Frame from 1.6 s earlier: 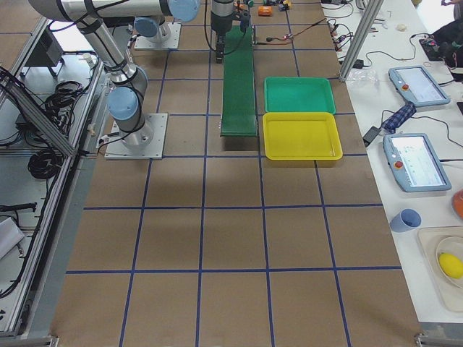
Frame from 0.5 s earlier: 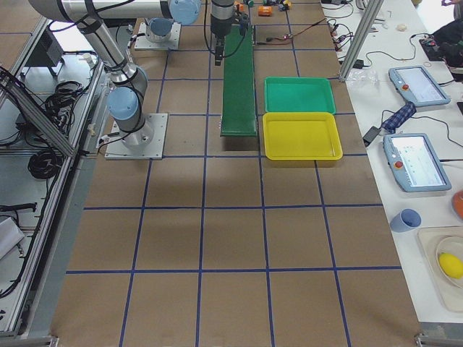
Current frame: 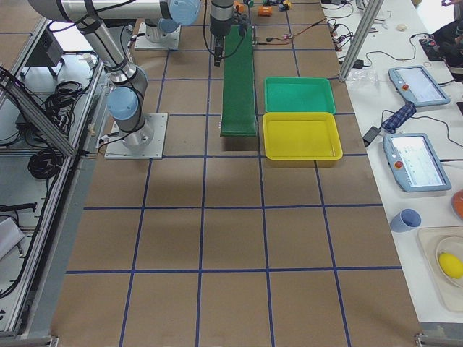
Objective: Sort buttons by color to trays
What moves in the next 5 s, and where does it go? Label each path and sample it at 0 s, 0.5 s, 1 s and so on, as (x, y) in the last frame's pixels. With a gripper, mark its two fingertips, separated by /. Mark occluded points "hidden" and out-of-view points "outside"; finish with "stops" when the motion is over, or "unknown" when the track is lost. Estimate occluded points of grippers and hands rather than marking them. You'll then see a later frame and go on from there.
plain orange cylinder: (239, 8) (239, 7) (239, 6) hidden hidden hidden (239, 27) (239, 29) (239, 31) stops
robot's left gripper: outside outside/(232, 5) (241, 5)/(233, 10) (240, 7)/(235, 10) (246, 3)/(239, 5) (249, 16)/(241, 18) (245, 25)/(237, 26) (248, 23)/(233, 25) (255, 5)/(240, 8) outside/(247, 1) (261, 1)/(259, 6)
robot's right gripper: (218, 51)/(217, 65) (216, 52)/(215, 67) (216, 53)/(215, 67) (218, 52)/(217, 66) (225, 49)/(224, 64) stops

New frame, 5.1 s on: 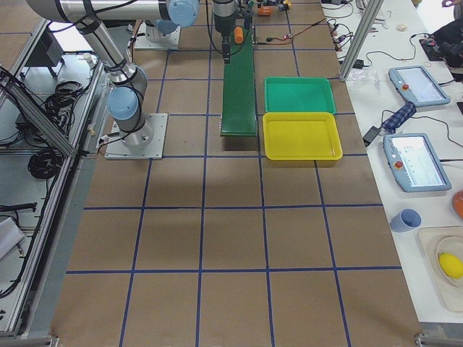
plain orange cylinder: (239, 35) (238, 37) (238, 39) (238, 41) (238, 43) (238, 45) (238, 47) (238, 49) (239, 51) (239, 53) (239, 55)
orange cylinder with white print: (265, 11) (265, 8) (265, 5) (265, 3) hidden (242, 25) (241, 27) (239, 31) (237, 34) (237, 36) (237, 38)
robot's left gripper: (262, 3)/(260, 8) (262, 9)/(262, 14) (265, 9)/(264, 12) (262, 4)/(258, 7) (250, 14)/(243, 15) (249, 23)/(241, 23) (246, 28)/(237, 29) (249, 22)/(233, 23) outside/(242, 4) outside outside

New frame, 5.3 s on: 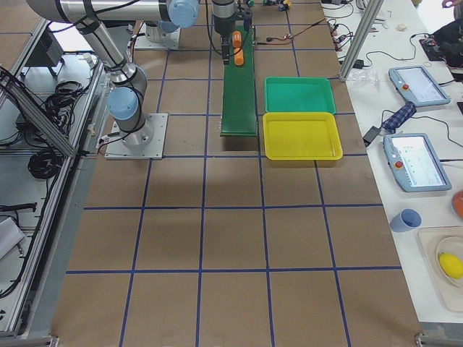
plain orange cylinder: (239, 56) (239, 58) (239, 60) (238, 63) (238, 65) (238, 67) (238, 69) (238, 71) (238, 73) (238, 76) (239, 78)
orange cylinder with white print: (237, 39) (237, 41) (237, 42) (237, 44) (237, 47) (237, 48) (237, 50) (237, 53) (237, 55) (237, 57) (237, 58)
robot's left gripper: outside outside/(251, 1) outside/(244, 4) (249, 3)/(244, 6) outside (246, 5)/(240, 5) (242, 19)/(236, 19) (242, 29)/(235, 29) (251, 20)/(236, 22) (261, 1)/(249, 6) outside

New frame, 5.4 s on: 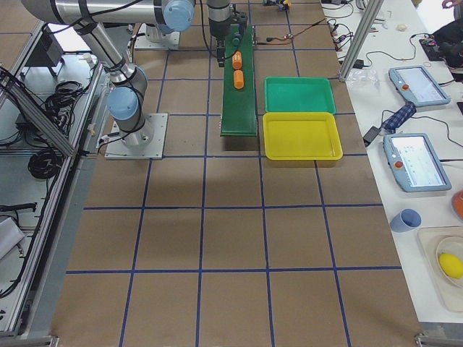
plain orange cylinder: (239, 80) (238, 82) (238, 84) (238, 86) (238, 89) (238, 91) (238, 93) (238, 96) (238, 98) (238, 101) (239, 103)
orange cylinder with white print: (237, 60) (237, 62) (237, 64) (237, 67) (237, 68) (237, 70) (237, 72) (237, 75) (237, 77) (237, 79) (237, 82)
green push button: (236, 40) (236, 41) (236, 43) (236, 45) (236, 47) (236, 49) (236, 51) (236, 52) (237, 54) (237, 57) (237, 59)
robot's left gripper: outside outside/(271, 0) outside/(270, 4) outside/(268, 4) (267, 2)/(269, 6) (269, 2)/(270, 4) (257, 7)/(257, 9) (247, 23)/(247, 25) (240, 30)/(241, 32) (245, 19)/(246, 25) outside/(269, 5)
robot's right gripper: (222, 52)/(222, 67) (225, 51)/(224, 65) (238, 53)/(237, 67) (245, 50)/(243, 65) (244, 47)/(240, 62) (244, 47)/(239, 61) (245, 47)/(234, 60) (247, 49)/(230, 59) (245, 47)/(227, 55) stops

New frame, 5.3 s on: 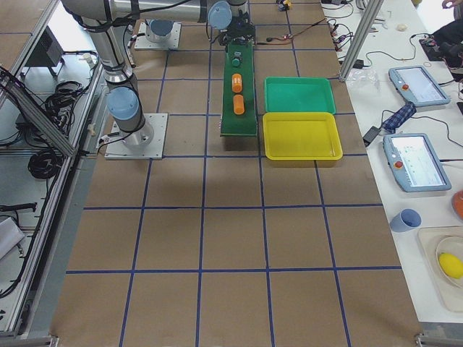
plain orange cylinder: (239, 105) (239, 107) (239, 109) (239, 112) (239, 115) (239, 118) (239, 120) (239, 123) (239, 128) (239, 141) (241, 151)
orange cylinder with white print: (237, 83) (237, 85) (237, 88) (237, 90) (237, 92) (237, 95) (237, 98) (237, 100) (237, 102) (237, 105) (237, 108)
green push button: (237, 60) (237, 62) (237, 64) (237, 66) (237, 68) (237, 70) (237, 70) (243, 70) (255, 72) (270, 80) (277, 87)
yellow push button: (284, 6) (284, 6) (284, 6) (284, 6) (284, 5) (283, 4) (278, 4) (268, 4) hidden hidden hidden
robot's left gripper: outside outside/(285, 1) outside/(289, 5) (282, 4)/(287, 9) (280, 5)/(285, 11) (281, 8)/(284, 11) (277, 4)/(280, 6) (259, 9)/(260, 12) (245, 19)/(246, 21) (239, 29)/(239, 32) (243, 26)/(244, 31)
robot's right gripper: (246, 48)/(227, 52) (244, 53)/(226, 56) (245, 55)/(229, 58) (244, 58)/(228, 61) (245, 62)/(229, 64) (243, 70)/(229, 71) (242, 72)/(231, 73) (244, 69)/(236, 70) (260, 75)/(252, 76) (274, 82)/(266, 84) (283, 88)/(275, 89)

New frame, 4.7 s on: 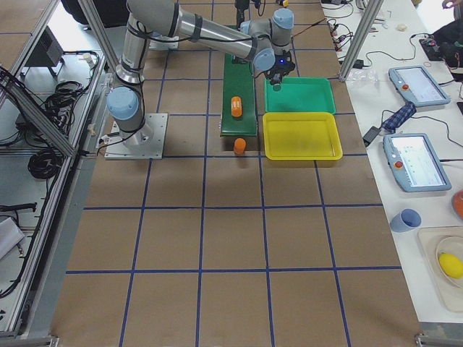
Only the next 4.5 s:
plain orange cylinder: (239, 146) (242, 155) (244, 163) stops
orange cylinder with white print: (237, 106) (237, 109) (237, 112) (236, 115) (236, 118) (236, 121) (236, 124) (233, 131) (228, 142) (222, 153)
green push button: (276, 83) (278, 90) (278, 96) (276, 99) stops
green push button: (239, 59) (239, 61) (239, 63) (239, 65) (239, 68) (239, 70) (239, 72) (239, 74) (239, 77) (239, 80)
robot's left gripper: (238, 31)/(239, 34) (247, 13)/(249, 19) outside outside outside outside/(272, 1) outside/(276, 4) (283, 3)/(278, 8) (277, 2)/(275, 4) (266, 3)/(266, 5)
robot's right gripper: (280, 83)/(272, 85) (283, 90)/(275, 92) (282, 96)/(274, 97) (284, 97)/(272, 98) (285, 80)/(270, 87) (273, 63)/(262, 74) (255, 58)/(251, 70) (247, 65)/(246, 77) (242, 71)/(242, 84) (241, 74)/(241, 86)

